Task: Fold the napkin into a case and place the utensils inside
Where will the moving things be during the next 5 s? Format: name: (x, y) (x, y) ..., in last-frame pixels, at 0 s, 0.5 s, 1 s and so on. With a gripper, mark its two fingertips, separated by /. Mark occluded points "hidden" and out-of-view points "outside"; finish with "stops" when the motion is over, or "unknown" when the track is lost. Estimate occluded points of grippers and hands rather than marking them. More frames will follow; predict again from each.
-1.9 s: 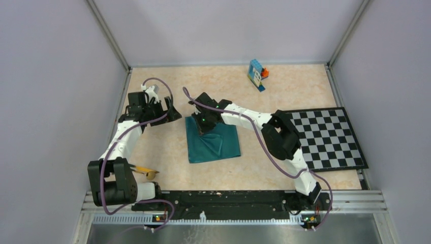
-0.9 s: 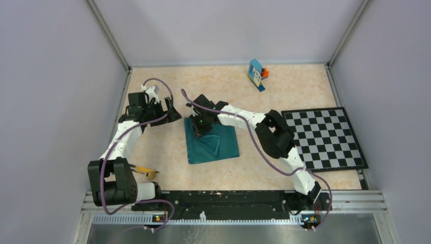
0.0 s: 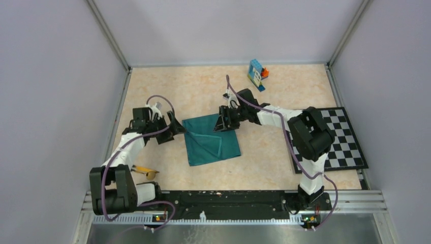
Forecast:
robot's left gripper: (175, 138)/(187, 131) (181, 155)/(192, 145) (185, 155)/(195, 146) (182, 155)/(192, 145) (185, 157)/(195, 147) (186, 158)/(196, 148) (177, 153)/(188, 142) (178, 153)/(190, 141) (186, 159)/(197, 149) (184, 158)/(195, 149) (187, 146)/(195, 139)
robot's right gripper: (214, 131)/(220, 131) (213, 135)/(219, 134) (203, 144)/(209, 143) (207, 135)/(213, 137) (219, 142)/(223, 143) (209, 145)/(213, 146) (189, 151)/(192, 152) (202, 147)/(207, 149) (207, 149)/(211, 150) (194, 161)/(197, 160) (215, 154)/(217, 154)

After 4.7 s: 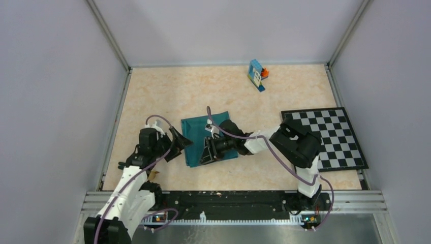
teal cloth napkin: (209, 139) (210, 133) (213, 126) (217, 122) (219, 126) (217, 128) stops
robot's left gripper: (181, 151)/(192, 142) (195, 148)/(201, 143) (188, 130)/(200, 123) (191, 132)/(202, 124) (194, 147)/(205, 140) (198, 145)/(203, 142) (197, 150)/(201, 147) (198, 150)/(201, 147) stops
robot's right gripper: (199, 163)/(203, 162) (224, 155)/(225, 155) (239, 117)/(239, 117) (236, 122)/(242, 121) (249, 134)/(255, 135) (245, 135)/(250, 137) (245, 135)/(249, 136) (244, 135)/(249, 136) (243, 135)/(247, 136) stops

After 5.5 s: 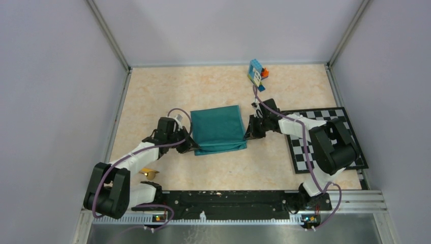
robot's left gripper: (199, 147)/(199, 147) (199, 145)/(199, 145) (197, 149)/(197, 149) (196, 151)/(196, 151) (192, 155)/(198, 152) (202, 144)/(203, 144) (201, 157)/(201, 157) (203, 142)/(204, 142) (200, 152)/(200, 152) stops
robot's right gripper: (244, 139)/(244, 139) (245, 137)/(245, 137) (243, 138)/(243, 138) (242, 143)/(242, 143) (245, 142)/(249, 142) (236, 139)/(237, 139) (237, 146)/(239, 146) (212, 125)/(215, 125) (192, 132)/(198, 134) (185, 130)/(192, 132) (179, 122)/(186, 124)

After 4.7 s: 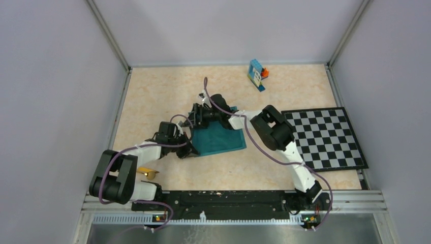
robot's left gripper: (199, 154)/(199, 154) (199, 154)/(199, 154) (198, 154)/(198, 154) (200, 137)/(203, 136) (200, 144)/(201, 144) (199, 149)/(200, 149) (198, 152)/(201, 150) (199, 144)/(203, 141) (201, 160)/(205, 157) (208, 162)/(212, 160) (208, 164)/(212, 162)
robot's right gripper: (183, 126)/(189, 128) (177, 117)/(183, 119) (175, 106)/(181, 107) (206, 96)/(212, 98) (217, 110)/(222, 113) (219, 106)/(224, 108) (222, 100)/(230, 100) (226, 129)/(229, 129) (240, 140)/(243, 140) (255, 136)/(261, 137) (253, 143)/(256, 143)

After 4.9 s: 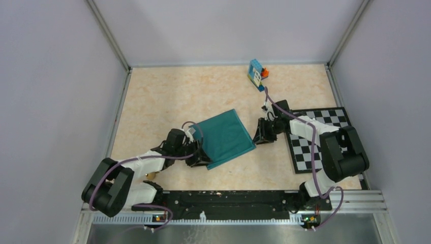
robot's left gripper: (208, 163)/(212, 161) (208, 165)/(212, 162) (209, 165)/(213, 163) (209, 165)/(213, 163) (209, 165)/(213, 163) (210, 165)/(213, 163) (210, 165)/(213, 163) (210, 165)/(213, 163) (209, 165)/(213, 162) (206, 161)/(214, 158) (189, 150)/(201, 144)
robot's right gripper: (253, 143)/(256, 143) (251, 144)/(254, 145) (250, 147)/(253, 147) (248, 146)/(252, 148) (249, 146)/(253, 148) (246, 147)/(249, 148) (251, 149)/(252, 149) (252, 149)/(254, 150) (250, 148)/(250, 148) (222, 139)/(222, 139) (202, 131)/(202, 131)

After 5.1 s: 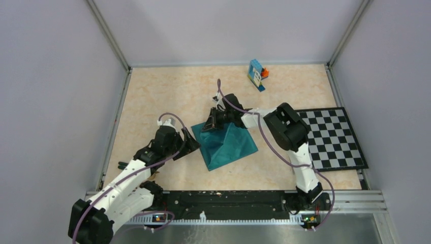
robot's left gripper: (187, 151)/(200, 145) (185, 150)/(198, 144) (185, 151)/(198, 144) (191, 148)/(202, 142) (206, 127)/(206, 127) (201, 133)/(201, 133) (201, 133)/(201, 133) (201, 134)/(201, 134) (202, 127)/(203, 126) (203, 129)/(203, 129) (201, 130)/(201, 130)
robot's right gripper: (201, 131)/(201, 131) (196, 128)/(196, 128) (195, 130)/(195, 130) (199, 120)/(205, 122) (215, 113)/(220, 115) (220, 112)/(225, 114) (227, 109)/(231, 111) (232, 107)/(238, 109) (216, 125)/(221, 126) (202, 143)/(206, 144) (202, 154)/(205, 155)

